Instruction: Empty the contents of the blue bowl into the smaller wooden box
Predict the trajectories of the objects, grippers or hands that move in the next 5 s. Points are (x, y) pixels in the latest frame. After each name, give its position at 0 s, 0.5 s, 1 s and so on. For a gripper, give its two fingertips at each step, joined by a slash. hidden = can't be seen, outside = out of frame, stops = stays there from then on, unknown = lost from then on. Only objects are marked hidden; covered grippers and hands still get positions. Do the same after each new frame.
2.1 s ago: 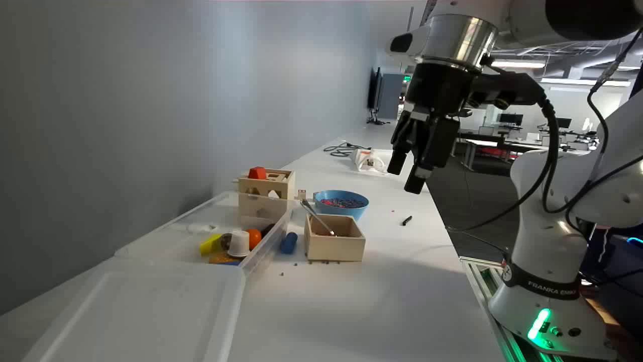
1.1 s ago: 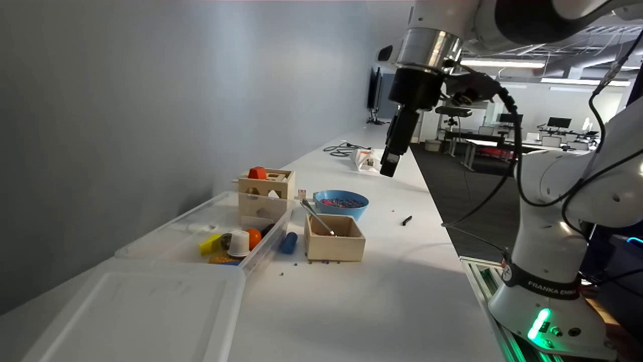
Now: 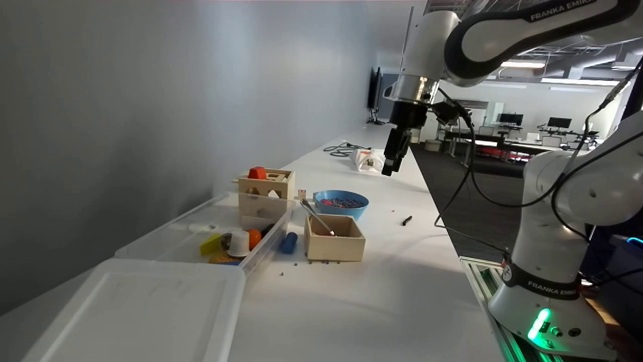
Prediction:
gripper: (393, 171)/(386, 175) (389, 164)/(384, 158) (390, 174)/(383, 164) (387, 174)/(377, 166) (384, 173)/(370, 167) (362, 179)/(349, 170) (359, 182)/(345, 175) (348, 191)/(336, 184) (348, 200)/(339, 195) (350, 198)/(346, 196) (348, 198)/(347, 198)

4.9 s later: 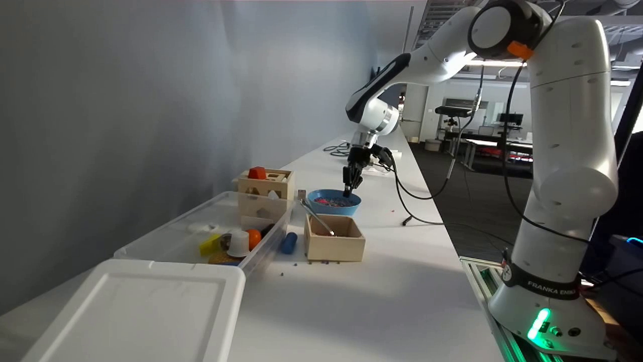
blue bowl: (334, 204) (342, 201) (349, 186) (344, 180) (340, 176) (342, 187) (343, 187) (346, 178) (351, 175) (352, 171) (335, 174)
colorful beads: (333, 203) (341, 202) (347, 188) (343, 182) (339, 179) (342, 190) (343, 192) (346, 186) (352, 184) (352, 180) (335, 183)
gripper: (348, 198)/(347, 198) (353, 191)/(353, 191) (357, 173)/(357, 173) (355, 162)/(355, 162) (350, 163)/(350, 163) (353, 170)/(352, 170) (350, 168)/(350, 169) (351, 154)/(351, 155) (354, 149)/(354, 150) (354, 144)/(354, 145) (340, 146)/(339, 147)

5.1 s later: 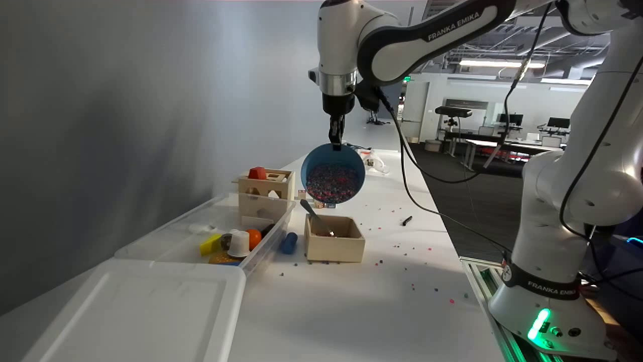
blue bowl: (333, 174) (330, 183) (331, 186) (331, 188) (334, 191) (346, 184) (360, 169) (350, 164) (335, 164) (332, 166) (339, 165)
colorful beads: (333, 183) (330, 193) (331, 196) (331, 198) (334, 201) (345, 204) (357, 209) (348, 228) (340, 234) stops
gripper: (337, 147)/(337, 148) (333, 157)/(333, 158) (333, 157)/(333, 159) (333, 158)/(333, 159) (334, 162)/(333, 163) (348, 158)/(348, 159) (362, 137)/(362, 138) (351, 132)/(351, 133) (335, 132)/(335, 134) (329, 133)/(329, 135) (336, 132)/(336, 133)

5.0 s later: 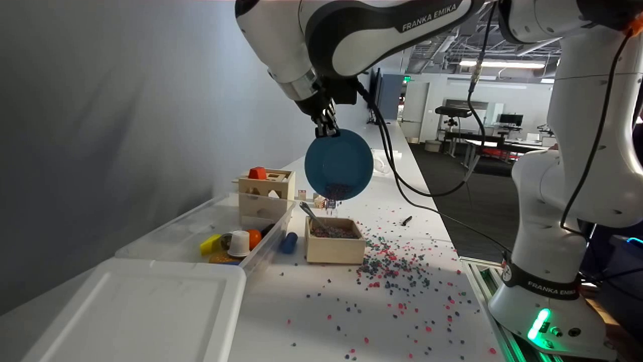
blue bowl: (339, 165) (349, 161) (347, 161) (317, 177) (307, 186) (318, 187) (330, 189) (335, 185) (349, 189) (354, 194) (357, 201)
clear plastic bin with toys: (214, 239) (214, 239) (214, 239) (213, 240) (203, 243) stops
white plastic lid: (147, 316) (147, 316) (147, 316) (145, 316) (125, 320) (119, 322) stops
gripper: (336, 132)/(336, 133) (346, 128)/(346, 130) (343, 129)/(343, 131) (319, 147)/(319, 148) (316, 159)/(315, 160) (332, 166)/(331, 166) (349, 170)/(348, 170) (353, 170)/(351, 170) (374, 180)/(372, 180) (378, 187)/(377, 186) (381, 195)/(380, 195)

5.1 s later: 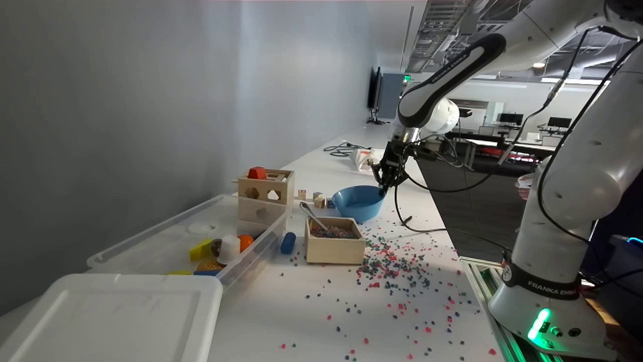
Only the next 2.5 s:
blue bowl: (358, 203) (351, 197) (334, 192) (320, 189) stops
gripper: (382, 196)/(381, 196) (377, 192)/(376, 191) (357, 188)/(356, 187) (339, 184)/(338, 184) (335, 184)/(332, 183) (355, 188)/(341, 185)

